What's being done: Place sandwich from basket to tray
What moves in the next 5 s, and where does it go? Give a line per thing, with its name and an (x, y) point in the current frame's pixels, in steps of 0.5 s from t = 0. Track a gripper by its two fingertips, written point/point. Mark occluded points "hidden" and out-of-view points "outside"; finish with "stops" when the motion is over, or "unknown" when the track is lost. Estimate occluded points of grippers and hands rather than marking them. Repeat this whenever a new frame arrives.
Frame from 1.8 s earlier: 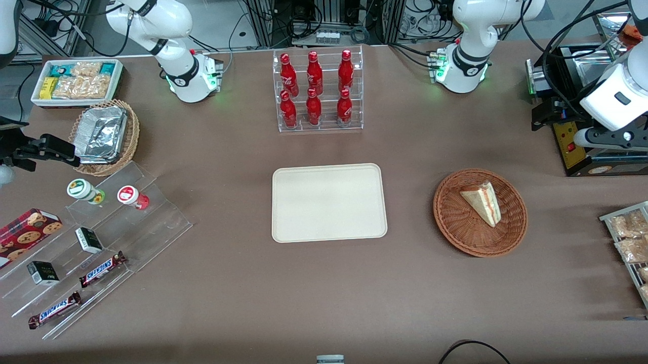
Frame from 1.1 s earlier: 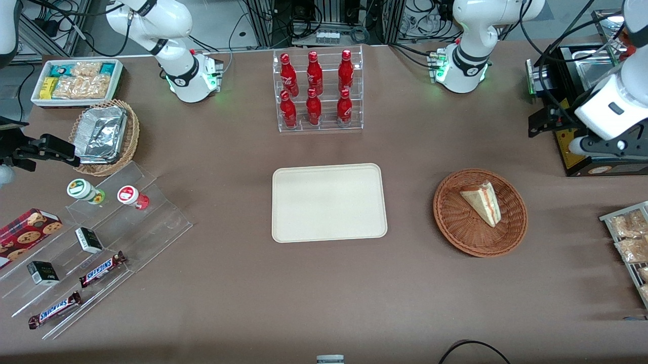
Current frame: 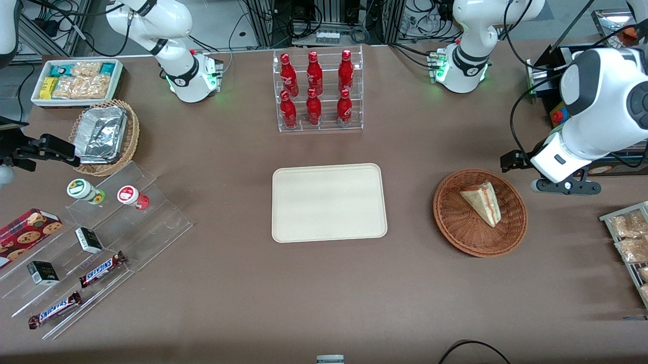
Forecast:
triangular sandwich: (482, 203) (482, 203) (482, 203) (482, 203) (482, 203) (482, 203) (482, 203) (475, 203) (459, 201) (443, 200) (409, 201)
gripper: (505, 169)/(539, 171) (497, 181)/(528, 176) (491, 193)/(514, 177) (486, 198)/(508, 182) (480, 203)/(500, 187) (476, 203)/(495, 187) (475, 201)/(489, 190) (480, 194)/(485, 191) (480, 187)/(484, 184) (455, 187)/(459, 185) (405, 187)/(410, 185)

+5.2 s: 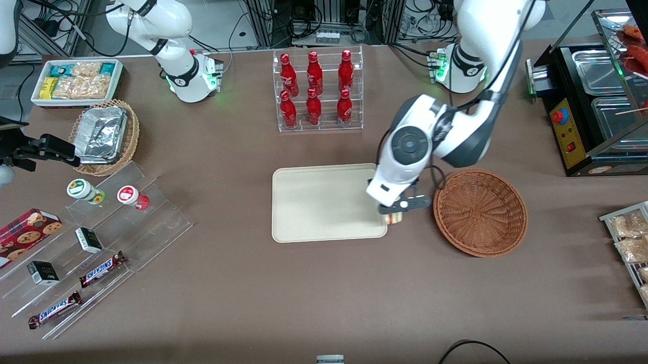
triangular sandwich: (390, 202) (367, 201) (344, 199) (322, 197) stops
gripper: (387, 188)/(391, 187) (347, 187)/(352, 187) (326, 186)/(330, 186) (322, 186)/(326, 186) (323, 186)/(327, 186) (325, 189)/(329, 188) (319, 190)/(336, 189) (311, 191)/(338, 190) (311, 183)/(341, 182) (323, 182)/(355, 180) (353, 193)/(386, 186)

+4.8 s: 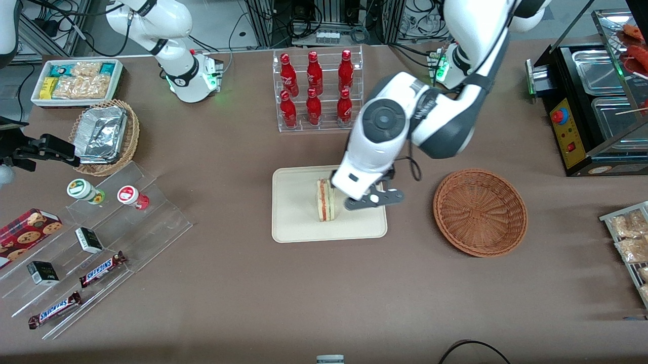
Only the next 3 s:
gripper: (342, 187)/(375, 182) (375, 204)/(408, 194) (411, 208)/(444, 197) (441, 192)/(476, 183) (485, 161)/(523, 158) (515, 131)/(554, 131) (520, 115)/(561, 114)

